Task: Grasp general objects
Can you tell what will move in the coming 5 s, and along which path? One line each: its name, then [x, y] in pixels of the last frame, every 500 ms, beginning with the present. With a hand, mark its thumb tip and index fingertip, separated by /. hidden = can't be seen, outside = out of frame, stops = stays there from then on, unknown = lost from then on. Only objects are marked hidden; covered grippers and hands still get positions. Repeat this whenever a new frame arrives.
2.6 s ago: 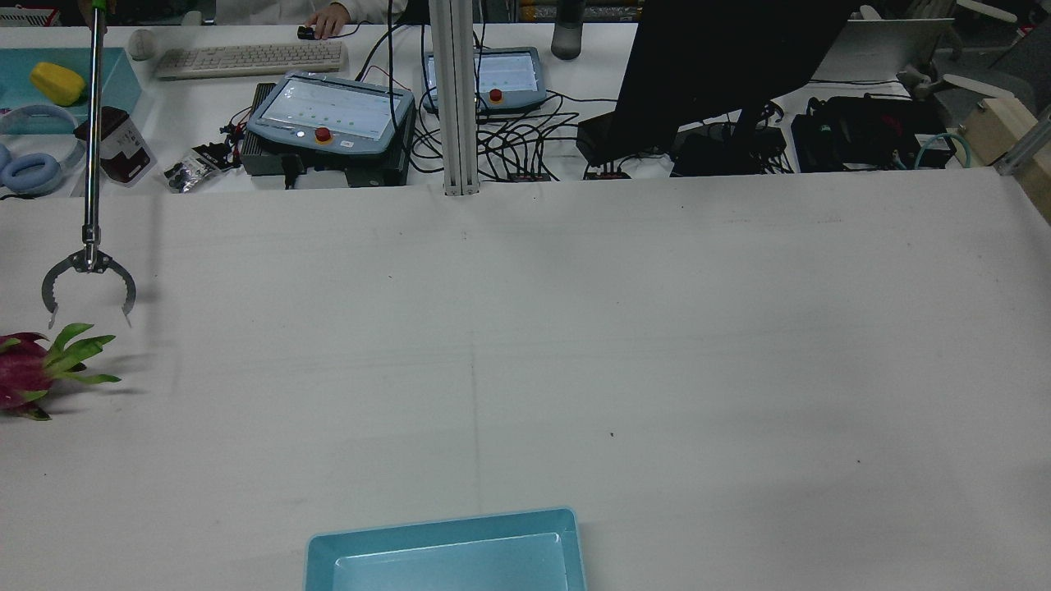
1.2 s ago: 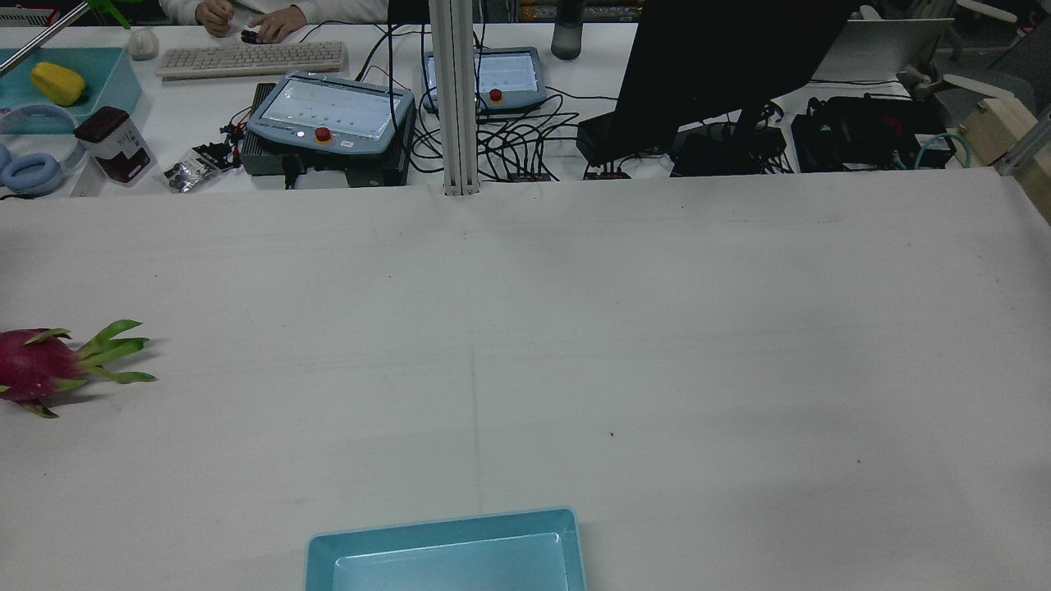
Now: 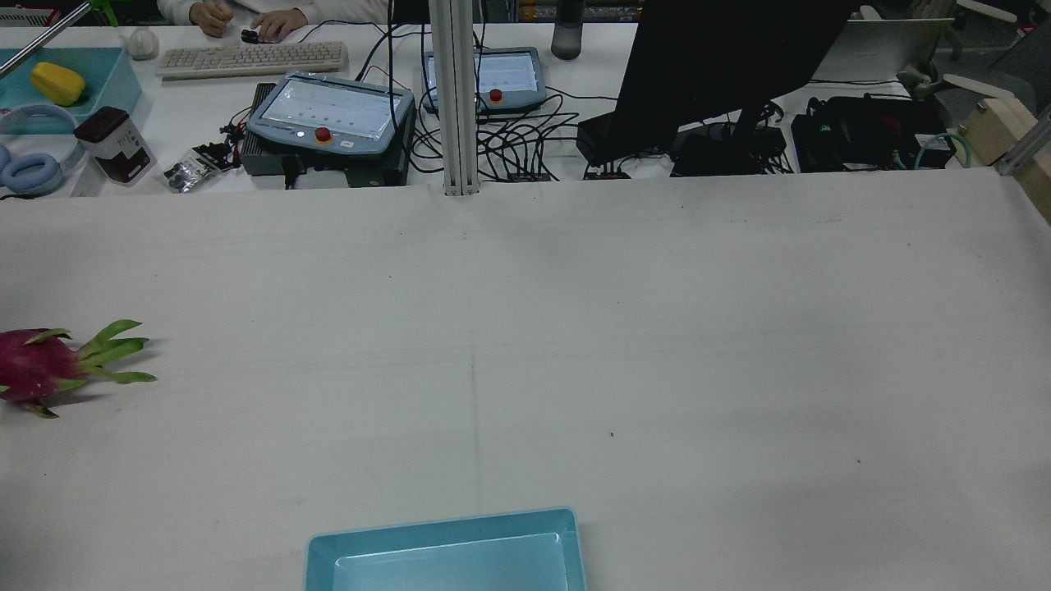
dragon fruit: [48, 366] [48, 366] [48, 366] [48, 366] [48, 366] [48, 366] [41, 362] [34, 356] [26, 351] [21, 350] [15, 350]
five-fingered robot hand: outside outside [64, 373]/[72, 213] [71, 379]/[83, 229] [79, 386]/[95, 247] [87, 393]/[107, 265] [85, 400]/[94, 272] [81, 407]/[76, 276] [77, 414]/[58, 281] [77, 415]/[21, 280] [79, 417]/[18, 291]

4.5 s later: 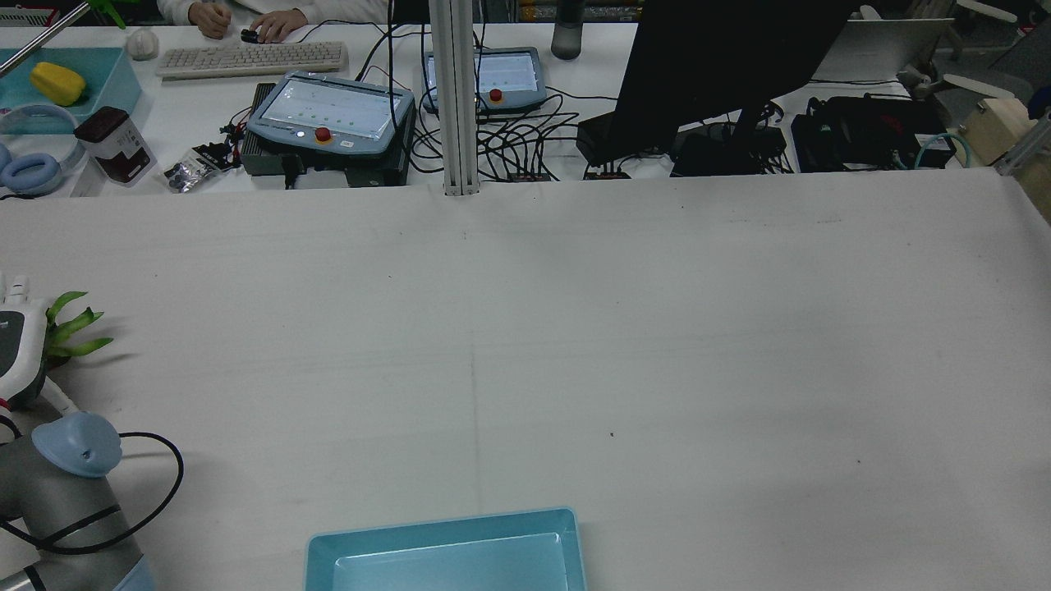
dragon fruit: [21, 350] [16, 350] [5, 351] [2, 362] [0, 374] [18, 365] [64, 353] [127, 349] [184, 352] [279, 364] [317, 364]
five-fingered robot hand: [77, 415]/[21, 279] [79, 417]/[19, 290] [79, 418]/[11, 311] [83, 401]/[5, 320] [85, 375]/[0, 326] [108, 360]/[21, 310] [163, 342]/[73, 289] [222, 335]/[141, 281] [271, 335]/[201, 281] [346, 352]/[303, 296] [375, 364]/[349, 302]

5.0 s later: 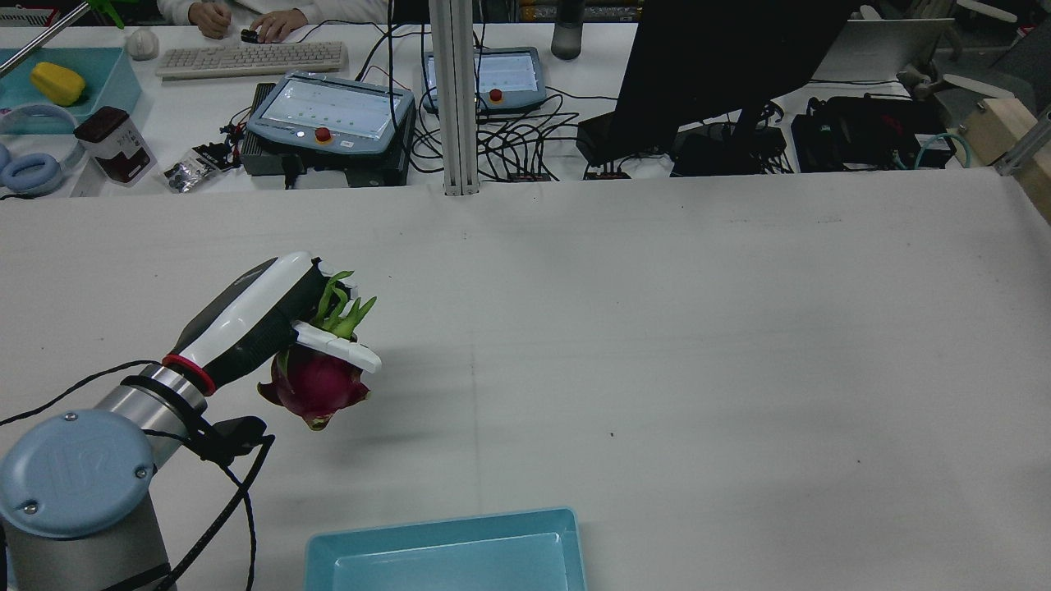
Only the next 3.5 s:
dragon fruit: [320, 364] [354, 343] [373, 373] [394, 422] [424, 493] [441, 557] [439, 585] [423, 589]
five-fingered robot hand: [378, 364]/[353, 302] [391, 367]/[396, 286] [384, 423]/[406, 328] [382, 501]/[423, 388] [398, 571]/[450, 469] [416, 588]/[464, 535] [420, 589]/[500, 560] [419, 589]/[580, 538]

